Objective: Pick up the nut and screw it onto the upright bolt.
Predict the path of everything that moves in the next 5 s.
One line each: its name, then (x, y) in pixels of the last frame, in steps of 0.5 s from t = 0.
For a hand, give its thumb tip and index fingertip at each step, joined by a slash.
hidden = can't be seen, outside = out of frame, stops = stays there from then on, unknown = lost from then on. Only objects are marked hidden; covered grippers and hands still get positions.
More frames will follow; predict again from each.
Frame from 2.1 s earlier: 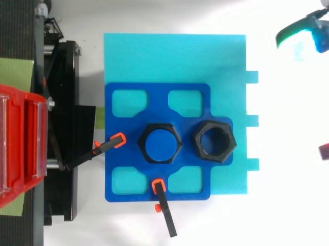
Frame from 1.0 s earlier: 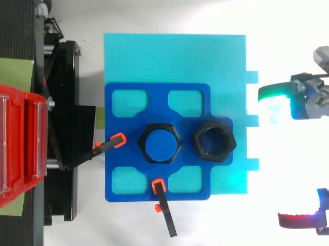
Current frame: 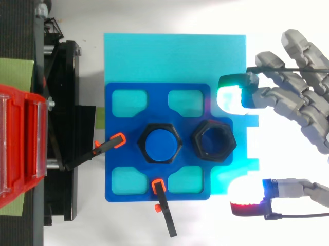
black hex nut: (214, 141) (214, 141) (214, 141) (214, 141) (214, 141) (214, 140) (214, 140) (216, 140) (215, 138) (213, 136) (210, 134)
five-fingered robot hand: (239, 184)/(226, 108) (227, 182)/(215, 109) (223, 180)/(211, 109) (219, 178)/(208, 110) (218, 176)/(208, 110) (219, 171)/(210, 110) (218, 167)/(212, 114) (219, 166)/(215, 114) (220, 167)/(215, 110) (221, 169)/(211, 103) (222, 171)/(208, 96)

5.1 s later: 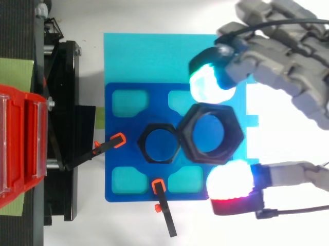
black hex nut: (210, 134) (178, 152) (159, 161) (159, 153) (161, 149) (161, 148) (162, 146) (162, 146) (162, 147) (161, 145) (160, 144)
five-fingered robot hand: (222, 171)/(208, 95) (193, 187)/(173, 116) (175, 192)/(152, 126) (175, 183)/(152, 122) (176, 177)/(152, 118) (176, 176)/(152, 117) (177, 175)/(153, 116) (177, 174)/(155, 115) (177, 175)/(154, 116) (176, 174)/(153, 115) (173, 174)/(152, 114)

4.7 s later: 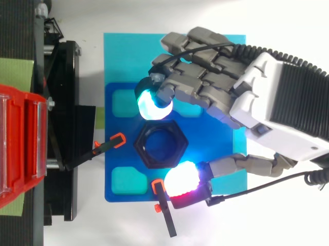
five-fingered robot hand: (175, 173)/(153, 114) (173, 175)/(151, 115) (173, 177)/(151, 118) (173, 179)/(150, 120) (173, 178)/(149, 120) (172, 178)/(145, 119) (171, 177)/(135, 113) (168, 192)/(122, 120) (163, 202)/(125, 136) (163, 201)/(129, 139) (167, 194)/(131, 137)

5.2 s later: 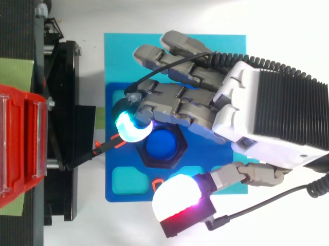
five-fingered robot hand: (169, 191)/(132, 136) (170, 188)/(133, 134) (169, 178)/(133, 134) (173, 164)/(137, 128) (176, 157)/(141, 123) (185, 153)/(157, 117) (199, 152)/(172, 107) (202, 156)/(160, 96) (191, 163)/(124, 95) (186, 173)/(118, 109) (183, 184)/(120, 126)

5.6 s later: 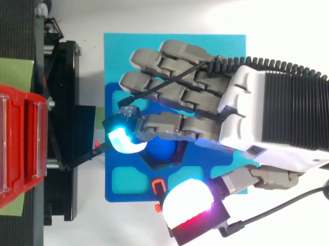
five-fingered robot hand: (179, 197)/(123, 147) (182, 186)/(127, 140) (184, 175)/(132, 133) (185, 149)/(153, 114) (183, 139)/(152, 100) (176, 169)/(122, 113) (172, 219)/(113, 156) (176, 214)/(119, 156) (179, 208)/(126, 154) (180, 193)/(133, 146) (183, 164)/(146, 124)

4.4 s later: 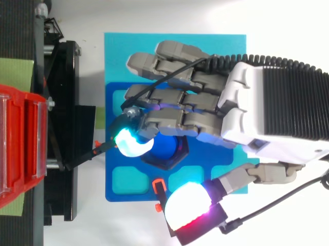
five-fingered robot hand: (179, 199)/(131, 151) (182, 167)/(144, 126) (184, 152)/(154, 119) (181, 152)/(137, 110) (176, 181)/(111, 125) (178, 213)/(113, 159) (184, 219)/(118, 169) (189, 225)/(124, 179) (195, 222)/(128, 179) (200, 206)/(132, 166) (206, 185)/(133, 146)

